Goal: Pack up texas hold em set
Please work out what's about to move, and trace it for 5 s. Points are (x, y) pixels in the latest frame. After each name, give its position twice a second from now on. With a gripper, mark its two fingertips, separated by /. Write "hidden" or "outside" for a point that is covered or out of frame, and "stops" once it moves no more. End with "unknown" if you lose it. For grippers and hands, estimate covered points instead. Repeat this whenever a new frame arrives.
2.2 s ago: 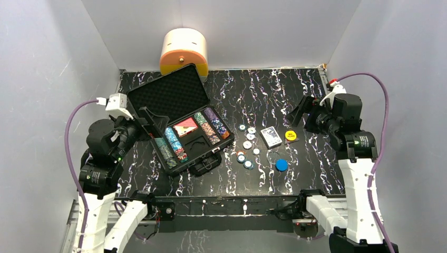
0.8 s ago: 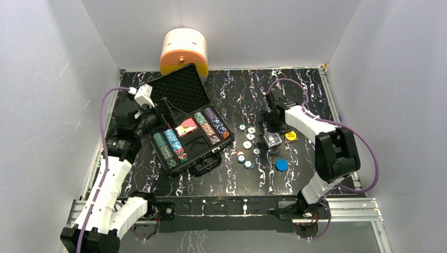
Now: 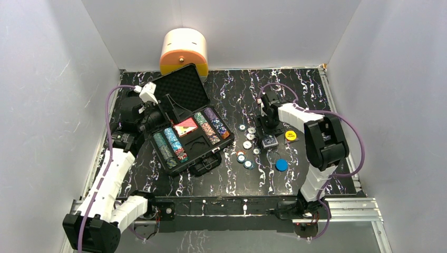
blue card deck: (268, 139) (226, 128) (209, 140) (205, 138) (194, 128) (189, 129) (194, 138) (196, 139) (197, 143) stops
robot's left gripper: (178, 117)/(191, 113) (190, 126)/(198, 117) (203, 141)/(208, 135) (205, 142)/(206, 141) (188, 127)/(190, 126) (191, 134)/(192, 133) (195, 138)/(196, 136) (197, 139)/(198, 137) (196, 145)/(197, 144) (197, 142)/(198, 140) (191, 149)/(198, 141)
robot's right gripper: (261, 140)/(274, 136) (224, 135)/(233, 125) (207, 149)/(212, 137) (202, 152)/(208, 137) (216, 129)/(232, 124) (219, 126)/(234, 130) (219, 128)/(234, 132) stops

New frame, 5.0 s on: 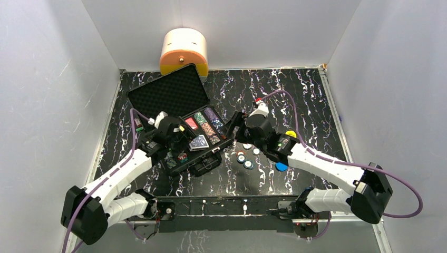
white poker chip: (247, 145) (247, 145) (247, 145) (247, 145) (247, 145) hidden hidden (247, 145) (246, 145) hidden (230, 140)
robot's left gripper: (188, 144)/(198, 134) (183, 150)/(194, 141) (188, 150)/(192, 147) (189, 149)/(193, 147) (183, 141)/(193, 137) (195, 146)/(199, 145) (195, 149)/(199, 148) (192, 146)/(201, 144) (188, 143)/(204, 140) (201, 139)/(215, 137) (219, 142)/(225, 140)
robot's right gripper: (221, 127)/(237, 132) (222, 128)/(237, 132) (226, 126)/(241, 130) (233, 127)/(250, 132) (244, 131)/(262, 135) (243, 152)/(255, 153) (241, 146)/(256, 148) (242, 143)/(255, 144) (243, 142)/(251, 143) (228, 133)/(236, 135) (228, 134)/(234, 140)

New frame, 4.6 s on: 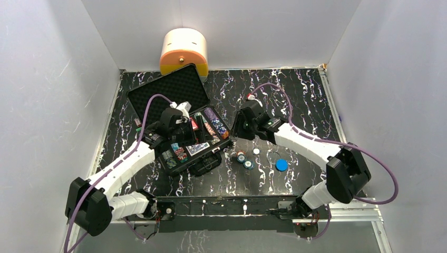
white poker chip: hidden (230, 140) (230, 138) (230, 139) hidden (221, 140) (218, 140) hidden hidden hidden hidden
robot's left gripper: (198, 140)/(213, 138) (217, 142)/(225, 140) (224, 142)/(229, 140) (229, 139)/(230, 139) (226, 137)/(226, 137) (219, 141)/(219, 141) (214, 141)/(214, 141) (216, 139)/(216, 139) (217, 139)/(217, 139) (215, 135)/(218, 139) (208, 130)/(226, 136)
robot's right gripper: (230, 133)/(238, 135) (228, 135)/(234, 140) (229, 133)/(234, 139) (229, 134)/(234, 140) (233, 129)/(245, 140) (253, 126)/(266, 137) (251, 134)/(263, 144) (250, 134)/(261, 144) (250, 134)/(261, 145) (250, 135)/(261, 145) (248, 135)/(263, 140)

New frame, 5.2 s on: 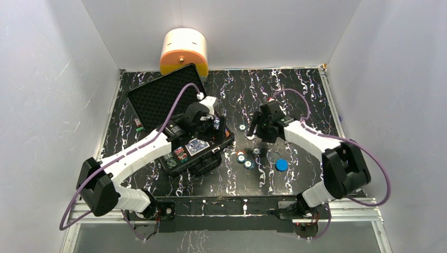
purple and white poker chip: (251, 136) (251, 136) (251, 136) (251, 136) (251, 138) (251, 138) (251, 138) (251, 138) (251, 138) hidden (242, 133)
purple and white poker chip: (251, 130) (251, 130) (253, 130) (253, 133) (252, 136) (252, 136) (252, 136) (251, 136) (251, 136) hidden (242, 132)
robot's left gripper: (208, 131)/(226, 136) (200, 138)/(219, 137) (199, 140)/(218, 138) (199, 140)/(218, 139) (200, 141)/(218, 139) (200, 141)/(218, 139) (199, 141)/(218, 140) (199, 141)/(218, 140) (204, 140)/(222, 140) (216, 138)/(232, 139) (232, 132)/(239, 132)
robot's right gripper: (248, 134)/(263, 139) (247, 128)/(260, 131) (249, 128)/(258, 129) (250, 131)/(258, 131) (247, 137)/(255, 136) (247, 134)/(256, 134) (246, 136)/(258, 136) (247, 136)/(255, 136) (246, 136)/(255, 136) (241, 127)/(250, 130) (239, 126)/(245, 132)

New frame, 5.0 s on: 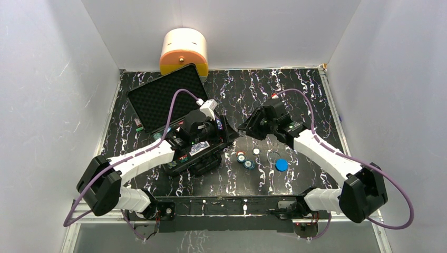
robot's left gripper: (228, 134)/(238, 134) (236, 130)/(240, 130) (238, 129)/(238, 129) (228, 130)/(228, 130) (222, 129)/(222, 129) (219, 120)/(219, 120) (218, 119)/(218, 119) (219, 117)/(219, 117) (220, 116)/(220, 116) (220, 120)/(220, 120) (218, 120)/(219, 120)
robot's right gripper: (239, 127)/(246, 132) (237, 125)/(243, 131) (237, 124)/(242, 131) (241, 112)/(254, 120) (244, 126)/(252, 129) (244, 130)/(251, 133) stops

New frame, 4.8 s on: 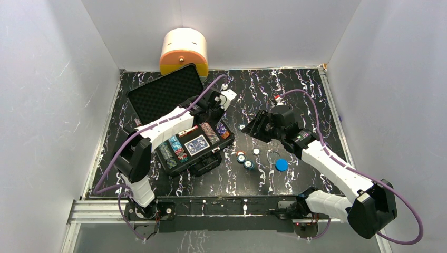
robot's left gripper: (219, 120)/(219, 120) (218, 120)/(219, 120) (219, 124)/(219, 124) (217, 122)/(219, 124) (219, 123)/(219, 123) (219, 123)/(219, 123) (219, 121)/(221, 122) (195, 104)/(210, 109) (173, 117)/(193, 118) (178, 125)/(197, 125) (182, 127)/(200, 127)

